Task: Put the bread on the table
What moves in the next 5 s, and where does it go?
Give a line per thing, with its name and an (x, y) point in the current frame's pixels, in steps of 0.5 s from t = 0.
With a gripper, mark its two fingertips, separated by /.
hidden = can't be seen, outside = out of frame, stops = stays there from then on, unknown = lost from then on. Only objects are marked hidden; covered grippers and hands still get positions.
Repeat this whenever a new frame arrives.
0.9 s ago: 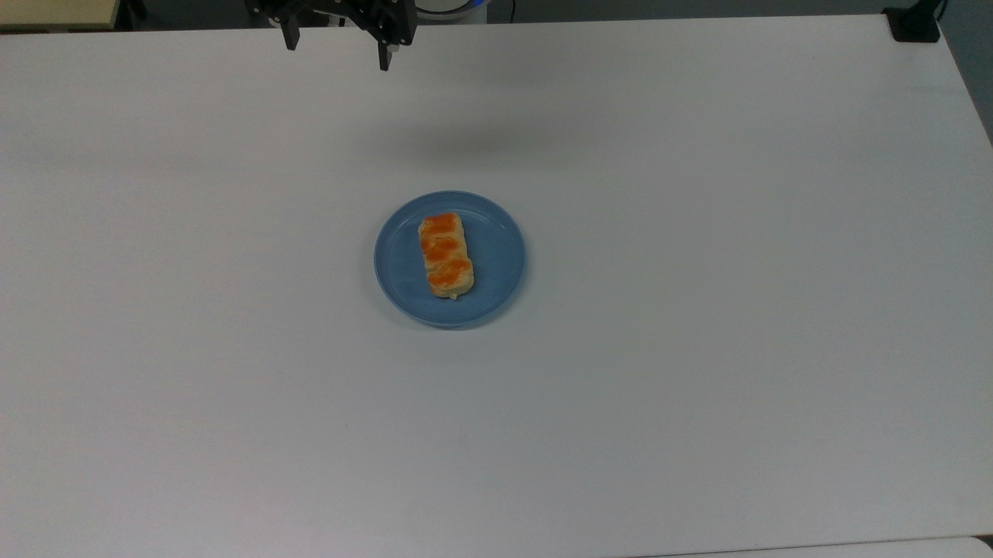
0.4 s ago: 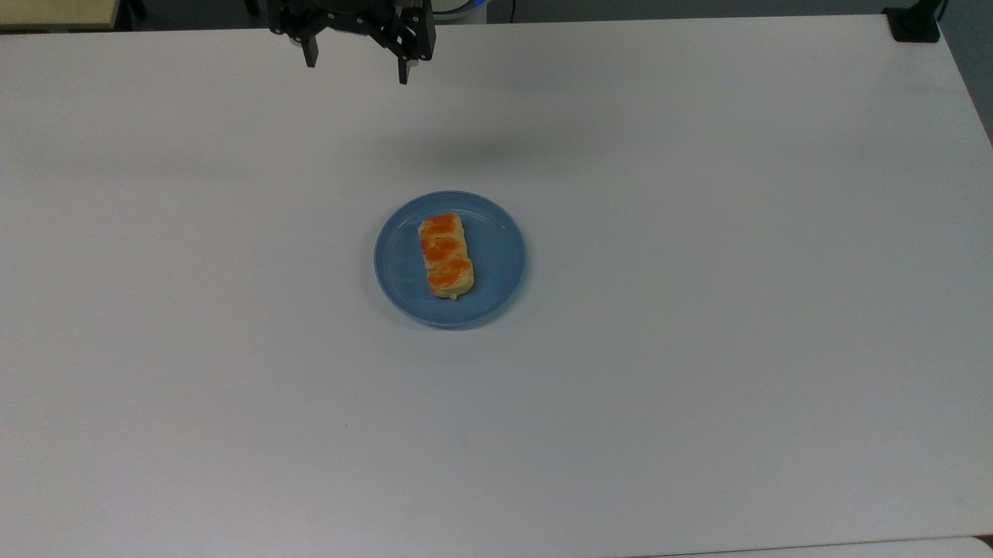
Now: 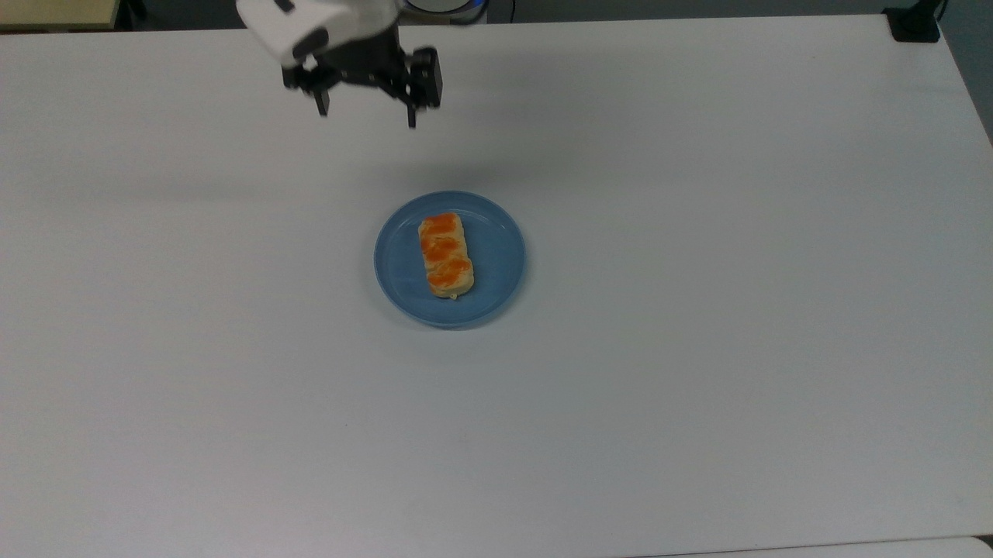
toasted bread roll: (445, 256) (445, 256) (440, 254) (418, 198) (375, 133) (348, 132) (339, 145) stops
gripper: (331, 109)/(410, 119) (406, 223)/(476, 224) (422, 258)/(472, 257) (399, 196)/(433, 196) (372, 116)/(405, 116) (328, 142)/(361, 141) (294, 144)/(357, 142) (316, 107)/(394, 112) (379, 99)/(458, 111) stops

